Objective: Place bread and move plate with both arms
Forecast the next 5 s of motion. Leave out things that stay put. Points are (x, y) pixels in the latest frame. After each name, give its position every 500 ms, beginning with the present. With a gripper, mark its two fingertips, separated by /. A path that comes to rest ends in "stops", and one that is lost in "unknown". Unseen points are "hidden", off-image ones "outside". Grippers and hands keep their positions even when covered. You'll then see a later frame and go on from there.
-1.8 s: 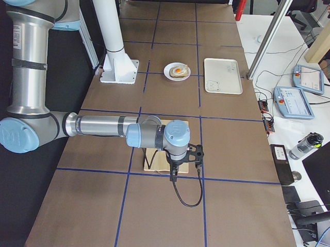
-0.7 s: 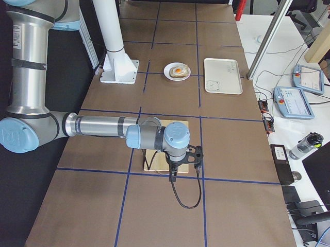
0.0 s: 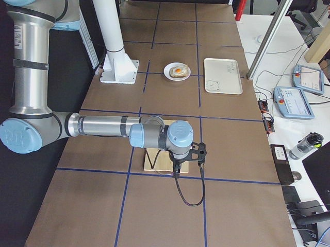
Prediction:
robot's right gripper: (178, 154)/(176, 173) (180, 154)/(179, 173) (184, 147)/(183, 165) (185, 140)/(183, 155) (181, 141)/(179, 156) (175, 144)/(174, 156) (171, 148)/(170, 157) (171, 147)/(170, 156) (171, 147)/(170, 156) (171, 150)/(170, 154) (170, 151)/(170, 152)

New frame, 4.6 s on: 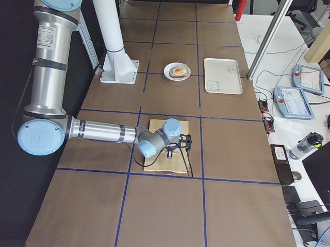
plain bread slice: (172, 146) (175, 141) (178, 136) (181, 131) (194, 106) (200, 78) (194, 70) (185, 70) (180, 70) stops
robot's right gripper: (171, 151)/(170, 153) (170, 151)/(170, 152) (173, 146)/(172, 147) (177, 133)/(177, 134) (189, 109)/(189, 110) (196, 72)/(196, 73) (185, 62)/(185, 62) (178, 67)/(178, 67) (175, 72)/(175, 72) (177, 68)/(177, 76) (186, 68)/(186, 80)

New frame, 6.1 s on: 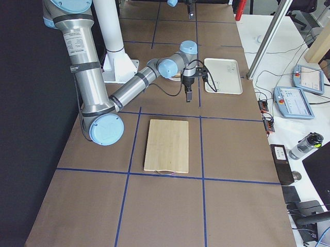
plain bread slice: hidden hidden hidden hidden hidden hidden hidden hidden hidden (179, 61) (193, 62)
round white plate: (177, 72) (177, 72) hidden hidden hidden hidden hidden hidden hidden (179, 63) (192, 65)
robot's left gripper: (190, 20)/(191, 21) (186, 33)/(189, 31) (184, 41)/(186, 38) (177, 54)/(179, 51) (173, 63)/(175, 62) (173, 64)/(174, 63) (173, 66)/(175, 65) (174, 68)/(175, 67) (174, 68)/(175, 67) (175, 64)/(175, 63) (186, 59)/(186, 59)
robot's right gripper: (186, 91)/(188, 102) (186, 94)/(188, 105) (186, 94)/(187, 106) (187, 94)/(188, 106) (187, 95)/(188, 107) (187, 95)/(188, 108) (186, 95)/(187, 108) (186, 96)/(187, 108) (187, 95)/(187, 108) (186, 97)/(187, 110) (184, 106)/(186, 119)

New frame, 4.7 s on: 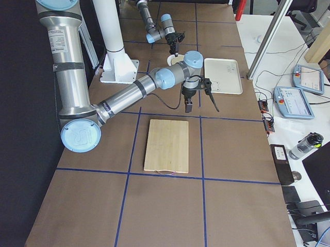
plain bread slice: (179, 61) (204, 64) (213, 66) (219, 68) (223, 69) stops
round white plate: (179, 63) (203, 66) (212, 69) (218, 70) (222, 72) stops
toast with fried egg: hidden (208, 67) (213, 69) (219, 70) (223, 72) stops
robot's left gripper: (177, 60)/(177, 60) (197, 62)/(197, 62) (214, 65)/(214, 65) (215, 67)/(215, 67) (212, 68)/(215, 67) (207, 55)/(215, 53) (209, 32)/(216, 30) (207, 12)/(211, 12) (203, 1)/(205, 5) outside/(190, 4) outside/(182, 2)
robot's right gripper: (186, 99)/(187, 112) (182, 111)/(184, 125) (184, 116)/(185, 130) (185, 115)/(187, 129) (186, 115)/(188, 129) (186, 115)/(188, 130) (186, 114)/(189, 129) (186, 116)/(188, 130) (186, 117)/(188, 132) (187, 125)/(187, 140) (185, 131)/(183, 147)

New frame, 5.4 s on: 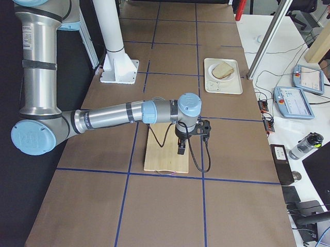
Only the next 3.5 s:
robot's right gripper: (182, 135)/(180, 152) (180, 138)/(179, 155) (179, 147)/(177, 165) (173, 158)/(172, 177) stops

